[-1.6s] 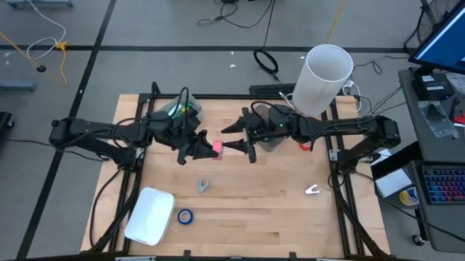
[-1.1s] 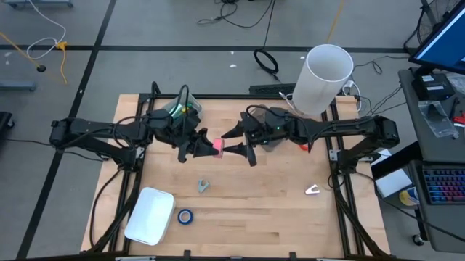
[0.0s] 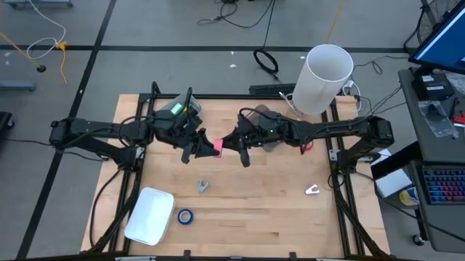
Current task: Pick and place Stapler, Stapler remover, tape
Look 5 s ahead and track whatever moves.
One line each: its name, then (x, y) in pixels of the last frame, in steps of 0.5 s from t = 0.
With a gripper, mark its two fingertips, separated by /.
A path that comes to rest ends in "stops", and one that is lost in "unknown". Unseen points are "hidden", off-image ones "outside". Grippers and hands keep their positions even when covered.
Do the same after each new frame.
pink tape roll: (218, 148) (238, 127) (255, 112) (259, 118) hidden hidden (265, 123) stops
robot's left gripper: (220, 154)/(219, 155) (215, 153)/(215, 158) (206, 139)/(211, 145) (205, 137)/(210, 144) (205, 137)/(210, 144) (205, 137)/(210, 144) (205, 139)/(210, 145) (206, 139)/(210, 146) (206, 139)/(211, 145) (206, 141)/(211, 147) (206, 144)/(211, 150)
robot's right gripper: (219, 141)/(219, 140) (231, 128)/(232, 127) (262, 112)/(263, 111) (265, 121)/(266, 120) (262, 120)/(264, 119) (261, 121)/(265, 117) (275, 142)/(278, 138) (310, 154)/(315, 150) (303, 152)/(309, 147) (304, 149)/(309, 144) (306, 154)/(310, 148)

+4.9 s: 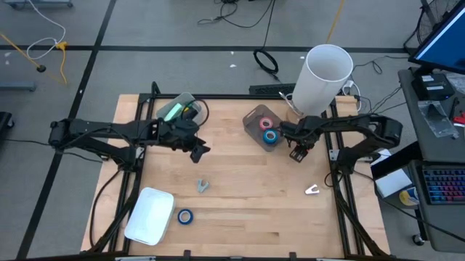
red tape roll: hidden hidden hidden (269, 126) (259, 118) hidden hidden hidden hidden (252, 130) (252, 130)
robot's left gripper: (206, 143)/(211, 149) (206, 144)/(211, 150) (210, 142)/(214, 149) (207, 141)/(211, 149) (202, 141)/(207, 149) (198, 139)/(202, 147) (198, 139)/(202, 147) (198, 139)/(202, 148) (198, 144)/(201, 152) (196, 168)/(199, 177) (187, 203)/(189, 212)
robot's right gripper: (305, 152)/(310, 146) (307, 155)/(308, 154) (286, 153)/(286, 153) (263, 128)/(263, 127) (255, 124)/(256, 123) (254, 126)/(255, 125) (252, 130)/(254, 129) (253, 132)/(255, 129) (250, 133)/(254, 130) (248, 132)/(251, 128) (265, 133)/(267, 130)

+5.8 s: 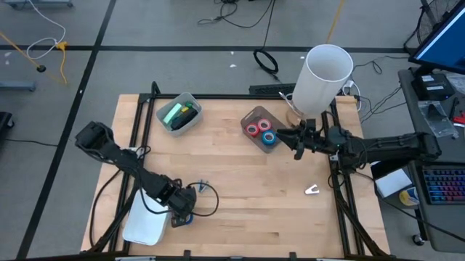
dark blue tape roll: (185, 216) hidden (198, 199) (217, 178) (227, 166) (229, 161) (230, 157) (236, 156) (240, 156) (244, 149) (247, 133)
robot's left gripper: (184, 203)/(185, 214) (187, 202)/(187, 207) (195, 196)/(195, 198) (220, 173)/(220, 174) (229, 164)/(230, 164) (231, 158)/(232, 158) (232, 158)/(232, 157) (237, 157)/(238, 157) (242, 158)/(243, 158) (244, 158)/(245, 157) (229, 165)/(231, 168)
robot's right gripper: (276, 134)/(277, 131) (276, 134)/(277, 131) (275, 147)/(275, 142) (269, 160)/(268, 154) (254, 161)/(253, 155) (242, 158)/(242, 152) (242, 157)/(242, 146) (242, 155)/(242, 144) (242, 154)/(242, 144) (242, 148)/(242, 146) (246, 132)/(247, 131)

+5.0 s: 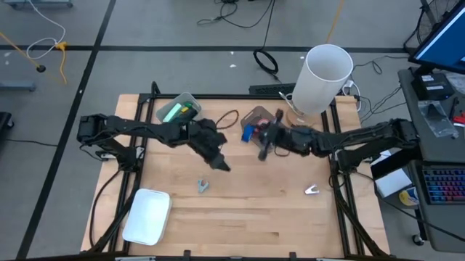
dark blue tape roll: (247, 133) (255, 126) (260, 129) (262, 133) stops
grey-blue staple remover: (203, 186) (203, 186) (203, 186) (203, 186) (203, 186) hidden hidden hidden (202, 186) (201, 185) (181, 190)
robot's left gripper: (229, 165)/(231, 168) (212, 154)/(216, 158) (213, 151)/(217, 157) (213, 155)/(216, 161) (212, 165)/(215, 172) (200, 176)/(205, 181) (194, 180)/(200, 184) (194, 178)/(201, 182) (197, 181)/(199, 183) (200, 180)/(200, 180) (179, 190)/(179, 190)
robot's right gripper: (246, 132)/(247, 131) (262, 115)/(262, 114) (263, 129)/(264, 128) (263, 133)/(265, 131) (262, 134)/(266, 129) (261, 123)/(265, 119) stops

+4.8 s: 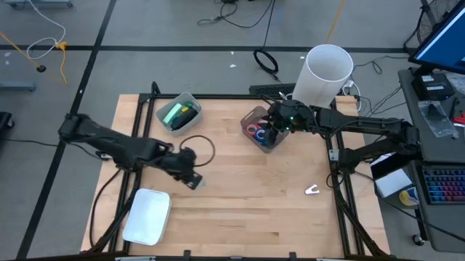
grey-blue staple remover: (199, 183) (153, 199) (153, 212) hidden hidden (161, 204) stops
lavender staple remover: (312, 190) (312, 190) (312, 190) (312, 190) (312, 190) (312, 190) (312, 190) (312, 190) (312, 190) (310, 191) (291, 194)
robot's left gripper: (196, 180)/(196, 180) (151, 195)/(151, 195) (150, 205)/(150, 205) (151, 201)/(152, 202) (152, 198)/(156, 200) (159, 192)/(164, 194) (174, 171)/(177, 174) (177, 171)/(179, 173) (177, 171)/(179, 173) (177, 169)/(180, 172) (183, 165)/(185, 168)
robot's right gripper: (258, 124)/(262, 119) (258, 124)/(262, 119) (258, 124)/(262, 119) (258, 124)/(262, 119) (258, 124)/(262, 119) (296, 166)/(296, 160) (312, 180)/(312, 173) (315, 185)/(315, 179) (314, 188)/(314, 182) (312, 186)/(312, 185) (295, 195)/(295, 193)

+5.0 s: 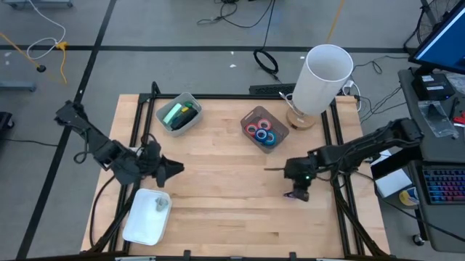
lavender staple remover: (291, 194) (263, 171) (247, 164) (235, 164) (233, 162) (231, 160) (226, 164) (201, 169) hidden hidden hidden
robot's left gripper: (183, 165)/(185, 168) (199, 164)/(200, 169) (224, 168)/(225, 173) (234, 165)/(234, 169) (234, 163)/(235, 166) (235, 161)/(235, 162) (228, 167)/(228, 168) (204, 171)/(204, 172) (154, 209)/(155, 209) (147, 213)/(147, 213) (148, 213)/(149, 214)
robot's right gripper: (295, 195)/(295, 193) (257, 172)/(256, 171) (246, 164)/(246, 163) (235, 164)/(235, 163) (231, 161)/(231, 160) (231, 158)/(231, 157) (234, 170)/(233, 168) (241, 182)/(239, 179) (240, 178)/(238, 175) stops

